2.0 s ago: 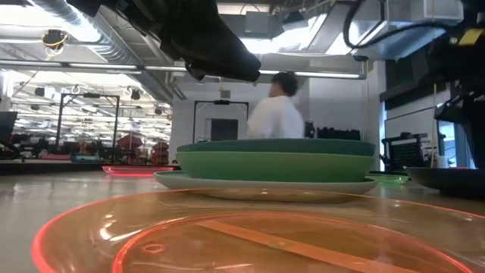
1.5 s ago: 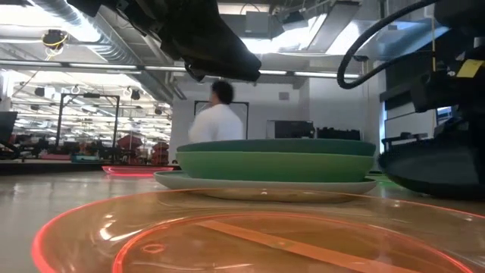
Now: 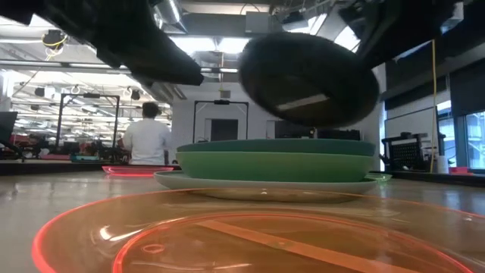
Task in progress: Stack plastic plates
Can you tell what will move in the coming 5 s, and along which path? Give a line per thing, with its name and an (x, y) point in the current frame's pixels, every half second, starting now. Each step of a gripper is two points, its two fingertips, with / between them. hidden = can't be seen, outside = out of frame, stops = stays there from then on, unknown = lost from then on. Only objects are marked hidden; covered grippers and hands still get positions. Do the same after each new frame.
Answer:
black plate: (309, 80) (286, 127) (286, 135) (285, 141) stops
robot's left gripper: (203, 79)/(200, 72) (210, 77)/(209, 70) (210, 77)/(209, 70) (213, 69)/(212, 60) (215, 54)/(213, 42) (224, 53)/(223, 38) stops
robot's right gripper: (352, 73)/(352, 73) (327, 130)/(327, 130) (340, 126)/(322, 128) (476, 51)/(415, 75) outside outside outside outside outside outside (475, 99)/(475, 99)

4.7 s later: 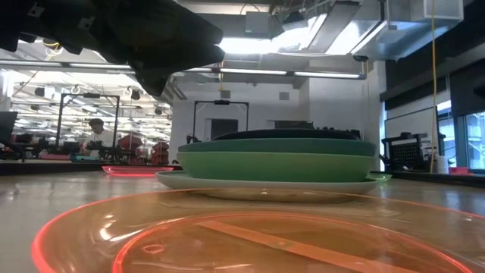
opaque magenta plate: hidden hidden hidden (301, 73) (285, 116) (285, 132) stops
robot's left gripper: (224, 54)/(222, 39) (224, 54)/(223, 39) (225, 54)/(223, 39) (225, 54)/(223, 39) (225, 54)/(223, 40) (225, 55)/(223, 41) (225, 55)/(224, 41) (231, 64)/(231, 53) (206, 110)/(209, 107) (197, 133)/(203, 132) (176, 148)/(183, 149)
robot's right gripper: outside (421, 91)/(421, 92) (347, 64)/(347, 64) (307, 71)/(307, 71) (295, 111)/(295, 111) (294, 122)/(296, 125) (316, 80)/(313, 88) (359, 54)/(345, 61) (380, 41)/(360, 52) (374, 45)/(356, 52) (374, 45)/(356, 52)

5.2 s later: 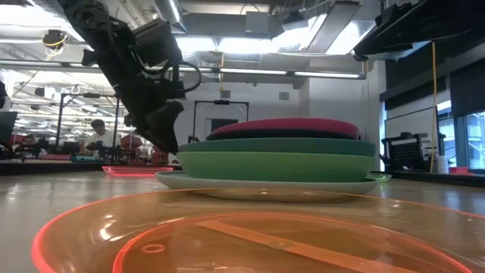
translucent pink plate: (138, 171) (138, 171) (138, 171) (138, 171) (138, 171) (134, 171) (159, 160) (209, 121) (250, 106) (283, 110) (280, 121)
robot's left gripper: (170, 152)/(177, 153) (155, 160)/(162, 162) (147, 158)/(154, 161) (146, 154)/(152, 158) (135, 169)/(139, 175) (138, 174)/(138, 175) (163, 160)/(163, 160) (216, 99)/(216, 99) (251, 89)/(251, 89) (279, 98)/(279, 98) (267, 119)/(267, 119)
robot's right gripper: (374, 45)/(356, 52) (373, 45)/(356, 52) (371, 46)/(355, 52) (368, 66)/(352, 68) (367, 63)/(351, 65) (366, 63)/(351, 65) (364, 63)/(350, 65) (364, 63)/(350, 65) (365, 64)/(350, 65) (365, 65)/(351, 67) (367, 67)/(352, 69)

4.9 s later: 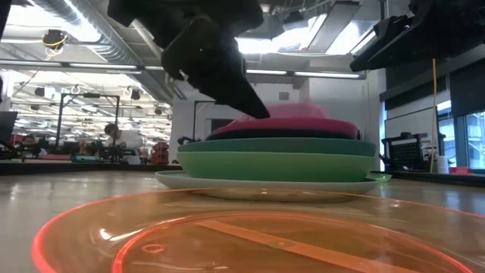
translucent green plate: (358, 178) (358, 178) (358, 178) (358, 178) (358, 178) (358, 178) (355, 176) (347, 164) hidden hidden (298, 92)
robot's left gripper: (267, 119)/(266, 119) (269, 101)/(268, 100) (237, 64)/(236, 58) (211, 59)/(209, 51) (212, 60)/(210, 52) (215, 64)/(214, 57) stops
robot's right gripper: (367, 67)/(352, 69) (367, 67)/(352, 69) (375, 75)/(360, 74) (363, 130)/(360, 122) (352, 166)/(353, 160) (348, 182)/(349, 180) (348, 179)/(348, 179) (337, 159)/(337, 159) (318, 130)/(318, 130) (306, 95)/(306, 95) (314, 74)/(314, 74)

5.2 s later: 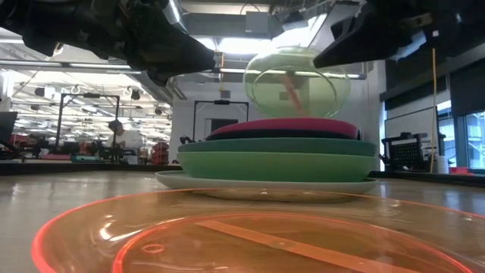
translucent green plate: (296, 86) (290, 89) (286, 91) (285, 101) (282, 122) hidden hidden hidden hidden hidden hidden
translucent orange plate: (288, 250) (288, 250) (288, 250) (288, 250) (288, 250) (288, 250) (288, 250) (292, 238) (296, 223) (305, 193) (264, 36)
robot's left gripper: (215, 64)/(214, 57) (215, 64)/(214, 57) (215, 64)/(214, 57) (215, 64)/(214, 57) (215, 63)/(214, 56) (214, 58)/(210, 50) (214, 59)/(210, 50) (215, 72)/(213, 62) (231, 78)/(229, 67) (229, 63)/(227, 50) (212, 18)/(210, 4)
robot's right gripper: (317, 65)/(317, 65) (317, 54)/(316, 54) (313, 69)/(313, 69) (317, 82)/(317, 82) (306, 123)/(306, 122) (347, 90)/(323, 92) (478, 120)/(404, 108) (455, 230)/(377, 189) (430, 255)/(421, 250) (429, 191)/(429, 191) (385, 56)/(384, 55)

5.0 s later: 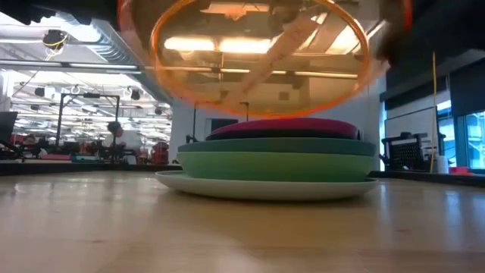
translucent orange plate: (264, 36) (271, 74) (279, 112) (280, 124) hidden hidden hidden hidden hidden hidden hidden
robot's left gripper: (212, 18)/(210, 4) (212, 16)/(209, 2) (212, 16)/(209, 2) (212, 17)/(209, 2) (213, 17)/(210, 3) (208, 31)/(207, 26) (170, 48)/(170, 47) (140, 57)/(140, 57) (132, 59)/(132, 59) (125, 63)/(125, 63) (123, 59)/(123, 59)
robot's right gripper: (385, 56)/(384, 55) (359, 34)/(359, 34) (316, 117)/(316, 117) (317, 124)/(309, 121) (346, 65)/(328, 68) (352, 63)/(341, 69) (341, 66)/(339, 68) (338, 69)/(338, 69) (354, 83)/(354, 83) (365, 81)/(365, 81) (368, 99)/(368, 99)

